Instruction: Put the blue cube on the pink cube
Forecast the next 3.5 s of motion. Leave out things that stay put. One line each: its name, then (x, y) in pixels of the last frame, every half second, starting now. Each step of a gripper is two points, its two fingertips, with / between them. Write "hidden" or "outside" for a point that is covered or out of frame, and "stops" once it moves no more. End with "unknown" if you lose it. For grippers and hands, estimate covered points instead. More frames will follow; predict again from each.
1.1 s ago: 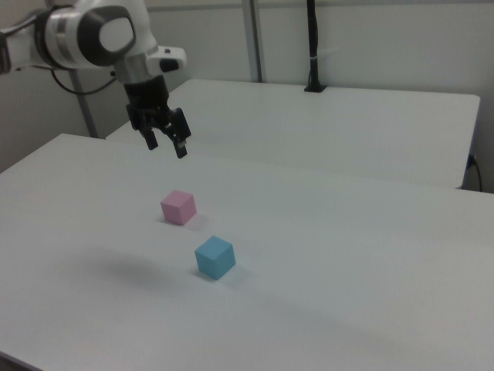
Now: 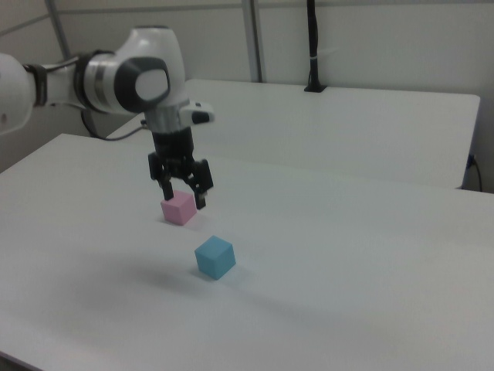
blue cube: (215, 257) (215, 257) (211, 246) (200, 219) (189, 193) (182, 186) (177, 186) (174, 186)
gripper: (200, 207)/(171, 199) (222, 253)/(194, 242) (227, 263)/(202, 252) (231, 242)/(214, 235) (208, 190)/(191, 185) (187, 192)/(170, 189) (184, 190)/(168, 185) (184, 190)/(164, 182)

